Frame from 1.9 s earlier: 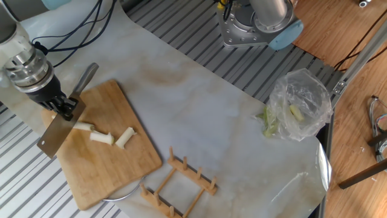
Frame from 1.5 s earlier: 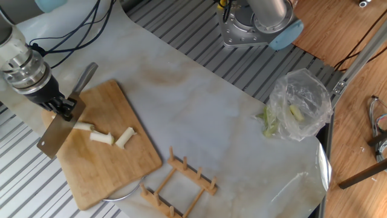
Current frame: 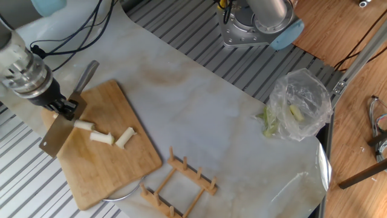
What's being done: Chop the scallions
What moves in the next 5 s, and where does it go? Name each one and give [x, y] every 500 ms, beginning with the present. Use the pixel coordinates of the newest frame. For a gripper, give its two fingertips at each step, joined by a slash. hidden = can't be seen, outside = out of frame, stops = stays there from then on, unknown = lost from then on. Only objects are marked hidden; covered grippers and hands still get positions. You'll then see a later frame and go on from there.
gripper: [72, 118]/[71, 118] [72, 117]/[71, 117] [74, 121]/[73, 121] [73, 119]/[73, 119] [73, 121]/[73, 121] [71, 117]/[70, 117] [72, 117]/[71, 117] [71, 114]/[71, 114] [74, 120]/[73, 120] [74, 125]/[74, 125] [71, 126]/[70, 126]

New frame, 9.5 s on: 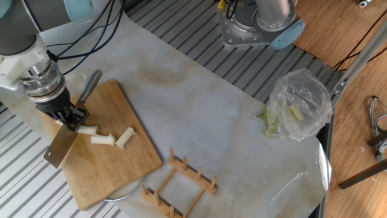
steel cleaver: [71, 125] [71, 123] [71, 121] [71, 120] [71, 118] [72, 115] [72, 114] [71, 120] [70, 124] [67, 127] [65, 128]
long white scallion stalk: [77, 127] [77, 125] [77, 124] [77, 123] [77, 121] [78, 118] [78, 117] [77, 122] [76, 125] [74, 128] [73, 130]
gripper: [75, 129]/[75, 129] [75, 126]/[74, 126] [75, 125]/[75, 125] [76, 122]/[75, 122] [75, 123]/[75, 123] [75, 115]/[74, 114] [76, 117]/[76, 117] [75, 124]/[74, 124] [75, 128]/[74, 128] [72, 131]/[71, 131] [70, 131]/[69, 131]

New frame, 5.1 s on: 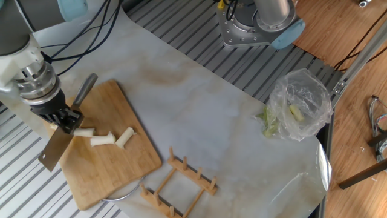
steel cleaver: [65, 128] [67, 129] [70, 122] [71, 119] [71, 119] [70, 118] [70, 119] [67, 123] stops
gripper: [70, 131]/[70, 131] [73, 129]/[72, 129] [74, 125]/[74, 125] [75, 122]/[75, 122] [75, 123]/[75, 123] [75, 123]/[75, 123] [74, 123]/[74, 123] [72, 127]/[72, 127] [71, 133]/[70, 133] [71, 130]/[71, 130] [71, 127]/[71, 126]

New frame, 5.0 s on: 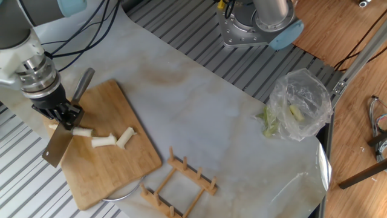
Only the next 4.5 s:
steel cleaver: [67, 124] [68, 119] [71, 113] [73, 108] [73, 111] [69, 113] [62, 115] [62, 118] [67, 123] [73, 128]
gripper: [72, 125]/[71, 125] [74, 118]/[74, 118] [77, 114]/[76, 114] [77, 113]/[77, 113] [78, 116]/[77, 116] [73, 118]/[73, 118] [67, 118]/[66, 118] [68, 121]/[67, 121] [80, 130]/[79, 130] [80, 132]/[79, 132]

